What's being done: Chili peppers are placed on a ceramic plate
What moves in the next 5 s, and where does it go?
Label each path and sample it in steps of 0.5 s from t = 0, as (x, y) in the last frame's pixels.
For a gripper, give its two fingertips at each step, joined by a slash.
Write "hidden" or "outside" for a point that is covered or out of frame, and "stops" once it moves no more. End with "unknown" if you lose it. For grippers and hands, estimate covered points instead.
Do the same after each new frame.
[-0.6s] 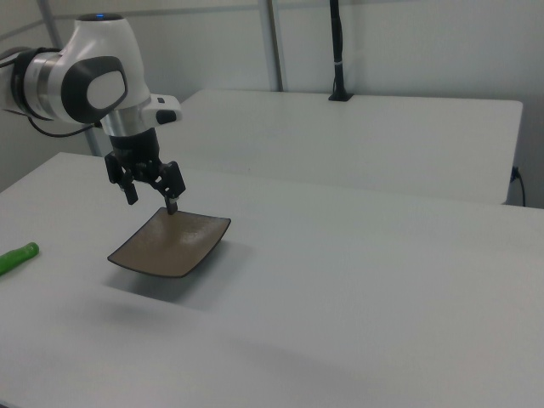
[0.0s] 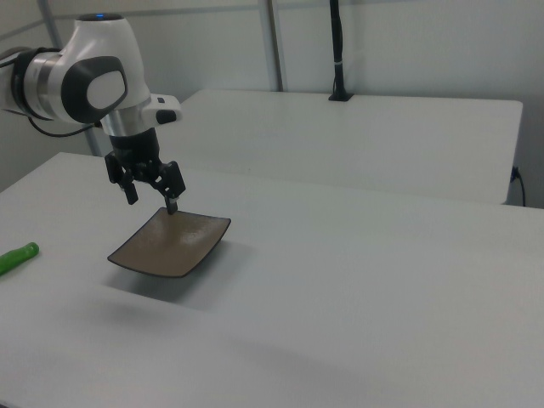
green chili pepper: (8, 263) (8, 263) (8, 263) (8, 263) (8, 263) (8, 263) (8, 263) (8, 263) (8, 263) (7, 262) (13, 247)
gripper: (172, 212)/(136, 203) (172, 212)/(136, 203) (165, 212)/(130, 201) (124, 206)/(94, 192) (86, 183)/(59, 165) (46, 195)/(21, 175) (21, 221)/outside (7, 247)/outside (3, 264)/outside (0, 274)/outside outside

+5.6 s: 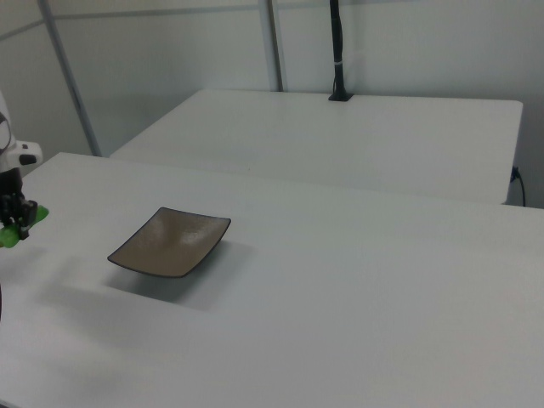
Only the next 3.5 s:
green chili pepper: (21, 227) (81, 209) (131, 206) (156, 224) (179, 241) stops
gripper: (22, 236)/(9, 233) (86, 217)/(73, 215) (139, 213)/(126, 213) (162, 213)/(142, 214) (170, 210)/(138, 211) (191, 199)/(160, 196) (185, 195)/(155, 188) (162, 204)/(130, 194)

